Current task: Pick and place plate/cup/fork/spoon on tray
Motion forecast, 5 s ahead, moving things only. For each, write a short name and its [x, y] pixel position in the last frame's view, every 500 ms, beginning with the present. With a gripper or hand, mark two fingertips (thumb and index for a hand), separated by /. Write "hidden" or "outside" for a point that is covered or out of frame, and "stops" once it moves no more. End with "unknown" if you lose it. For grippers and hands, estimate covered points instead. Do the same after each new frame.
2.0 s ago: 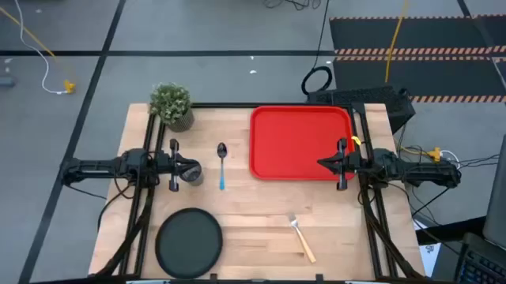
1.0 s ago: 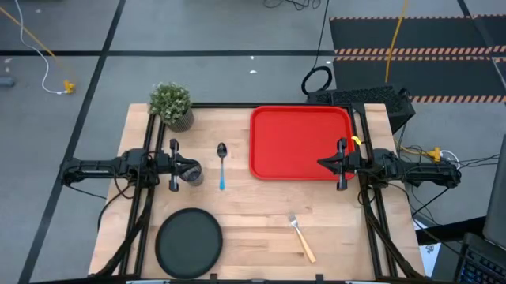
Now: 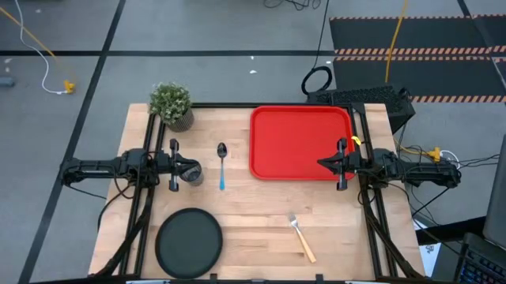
robot's left gripper: [199, 163]/[199, 165] [199, 163]/[199, 165] [199, 163]/[199, 165] [199, 163]/[199, 165] [198, 162]/[198, 164] [197, 160]/[197, 161] [191, 153]/[191, 154] [194, 158]/[194, 159] [197, 177]/[197, 181] [192, 174]/[193, 186] [193, 174]/[193, 186]
robot's right gripper: [318, 162]/[318, 162] [318, 162]/[318, 162] [319, 160]/[319, 160] [335, 149]/[335, 149] [334, 137]/[334, 137] [305, 145]/[305, 145] [291, 153]/[291, 153] [292, 157]/[292, 157] [292, 157]/[292, 157] [293, 158]/[293, 158] [294, 168]/[294, 168]

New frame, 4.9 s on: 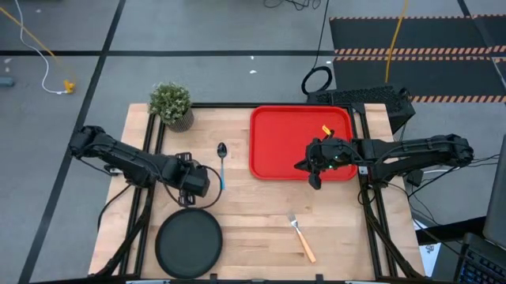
translucent dark cup: [191, 172] [193, 171] [202, 162] [222, 139] [246, 119] [261, 106] [264, 111] [265, 114] stops
human hand: outside outside outside outside outside outside [239, 282]/[242, 280] [242, 282]/[248, 277] [245, 281]/[252, 272] [237, 282]/[243, 274] outside
robot's left gripper: [192, 174]/[193, 187] [193, 179]/[194, 182] [199, 178]/[199, 178] [217, 151]/[217, 151] [241, 128]/[241, 128] [255, 114]/[255, 114] [257, 119]/[257, 119] [260, 120]/[259, 121] [262, 118]/[260, 120] [259, 112]/[257, 115] [248, 118]/[248, 122]
robot's right gripper: [294, 166]/[294, 166] [294, 174]/[294, 174] [293, 174]/[293, 174] [293, 174]/[293, 174] [296, 175]/[296, 175] [296, 176]/[296, 176] [299, 177]/[299, 177] [299, 177]/[299, 177] [299, 177]/[299, 177] [299, 177]/[299, 177] [287, 141]/[287, 141]

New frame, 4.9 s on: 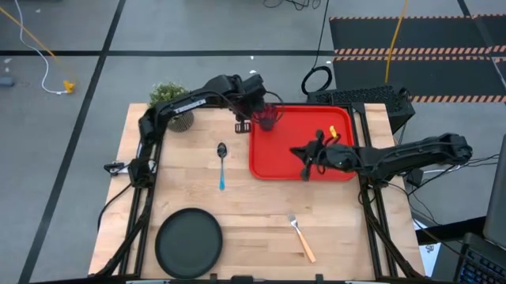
robot's left gripper: [248, 114]/[248, 117] [240, 149]/[241, 152] [231, 163]/[232, 166] [230, 161]/[232, 164] [230, 161]/[232, 164] [231, 162]/[232, 165] [233, 161]/[234, 165] [233, 161]/[234, 165] [233, 176]/[235, 180] [239, 228]/[239, 233] [219, 260]/[219, 275]
robot's right gripper: [290, 147]/[290, 147] [272, 130]/[272, 130] [263, 128]/[263, 128] [268, 124]/[268, 124] [268, 122]/[268, 122] [276, 128]/[276, 128] [276, 116]/[276, 116] [272, 119]/[272, 119] [283, 128]/[283, 128] [288, 152]/[288, 152] [289, 174]/[289, 174]

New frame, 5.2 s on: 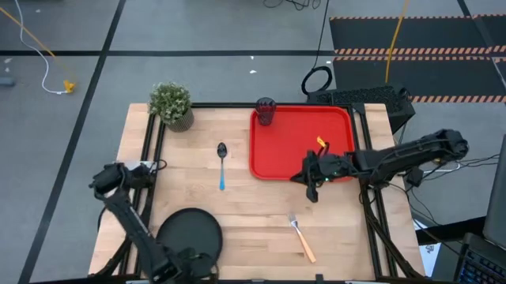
round black plate: [189, 243] [189, 241] [190, 236] [192, 233] [193, 230] [195, 226] [214, 204] [226, 191] [233, 183] [241, 176] [246, 172]
robot's left gripper: [201, 277]/outside [183, 282]/outside [184, 279]/outside [186, 266]/[186, 276] [188, 263]/[188, 276] [193, 260]/[193, 261] [205, 237]/[205, 237] [219, 214]/[219, 215] [224, 206]/[224, 206] [225, 205]/[225, 205] [232, 193]/[230, 199]
robot's right gripper: [290, 180]/[290, 180] [290, 192]/[290, 192] [291, 194]/[291, 194] [290, 193]/[290, 193] [290, 193]/[290, 193] [289, 194]/[289, 194] [269, 204]/[268, 200] [266, 211]/[263, 202] [262, 199]/[259, 191] [261, 197]/[260, 194] [262, 195]/[262, 195]

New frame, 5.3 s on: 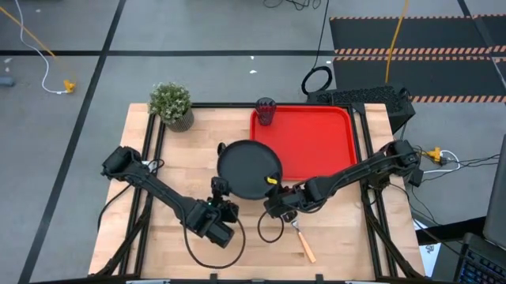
round black plate: [250, 170] [267, 164] [284, 159] [297, 153] [301, 147] [297, 145] [295, 142] stops
robot's left gripper: [231, 188]/[230, 200] [225, 182]/[227, 196] [221, 176]/[225, 189] [218, 175]/[223, 187] [219, 174]/[224, 186] [221, 174]/[226, 186] [222, 174]/[227, 187] [222, 174]/[227, 187] [223, 175]/[228, 188] [230, 177]/[232, 190] [242, 179]/[245, 193]
robot's right gripper: [266, 194]/[266, 194] [283, 189]/[283, 189] [297, 184]/[297, 184] [301, 178]/[301, 178] [305, 170]/[305, 169] [300, 168]/[300, 168] [297, 167]/[297, 165] [296, 166]/[296, 163] [294, 169]/[295, 165] [295, 179]/[298, 172] [296, 203]/[299, 195]

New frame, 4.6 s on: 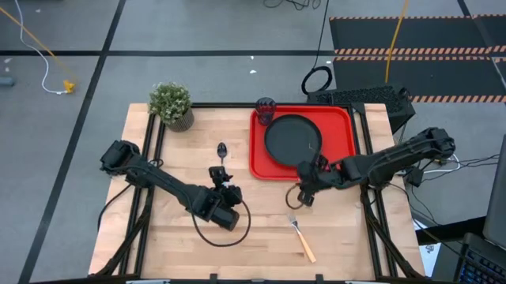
fork with wooden handle: [302, 238] [302, 238] [301, 237] [301, 236] [302, 235] [303, 233] [305, 226] [307, 212] [315, 191] [321, 171] [328, 152]
robot's left gripper: [233, 176]/[235, 189] [244, 181]/[247, 195] [255, 189]/[258, 204] [253, 198]/[256, 213] [252, 200]/[255, 216] [253, 200]/[255, 215] [254, 193]/[256, 208] [251, 184]/[253, 198] [247, 165]/[250, 179] [246, 158]/[249, 172] [246, 149]/[248, 163]
robot's right gripper: [295, 184]/[299, 176] [296, 208]/[299, 200] [298, 232]/[301, 224] [297, 236]/[302, 230] [295, 235]/[300, 229] [300, 229]/[300, 229] [302, 220]/[302, 220] [303, 207]/[303, 206] [309, 179]/[310, 179] [318, 157]/[319, 156] [327, 144]/[328, 143]

